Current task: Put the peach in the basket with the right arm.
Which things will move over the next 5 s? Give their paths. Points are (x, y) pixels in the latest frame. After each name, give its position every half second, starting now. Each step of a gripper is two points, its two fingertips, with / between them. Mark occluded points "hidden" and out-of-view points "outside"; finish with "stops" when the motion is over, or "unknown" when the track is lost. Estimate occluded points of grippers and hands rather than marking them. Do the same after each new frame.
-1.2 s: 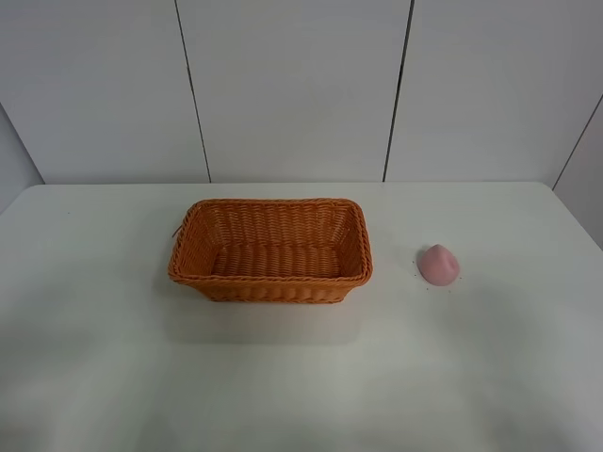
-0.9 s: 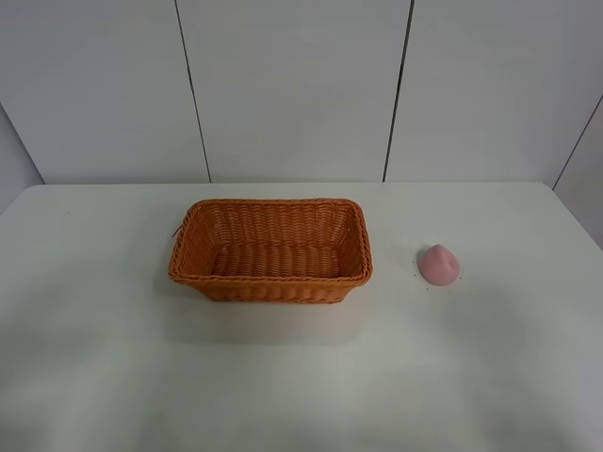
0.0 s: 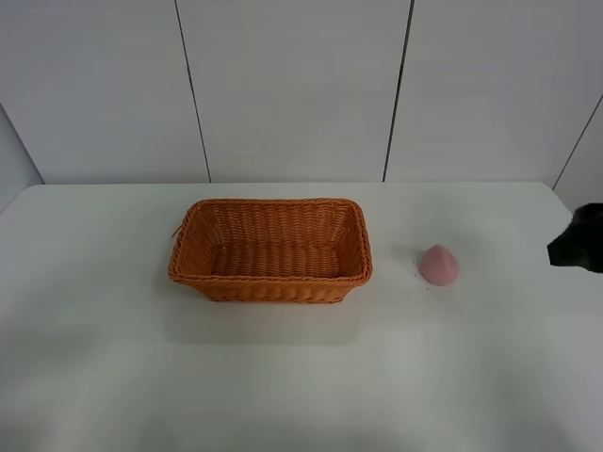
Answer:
pink peach: (439, 265) (439, 265) (439, 265) (439, 265) (440, 266) (452, 243) (443, 203) (422, 158) (317, 178) (288, 245) (282, 255)
black robot gripper: outside (470, 245)/(532, 242) (418, 250)/(472, 246) (416, 262)/(468, 260) (419, 272)/(462, 269) (440, 247)/(459, 240) (435, 206)/(445, 197) (413, 164)/(424, 152) (307, 181)/(318, 172) (280, 247)/(288, 238) (264, 243)/(301, 226)

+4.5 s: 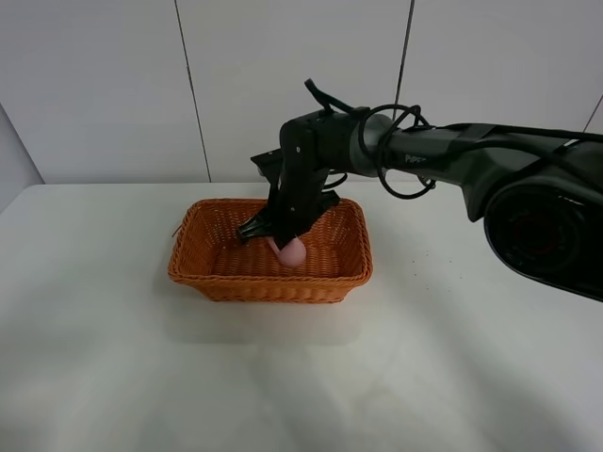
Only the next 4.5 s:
pink peach: (287, 248) (282, 255) stops
black robot gripper: (279, 250)/(287, 241) (263, 242)/(301, 225) (250, 190)/(305, 170) (304, 159)/(358, 145) (380, 147)/(433, 142) (441, 142)/(496, 143) (465, 172)/(531, 174) (512, 227)/(593, 230) outside outside

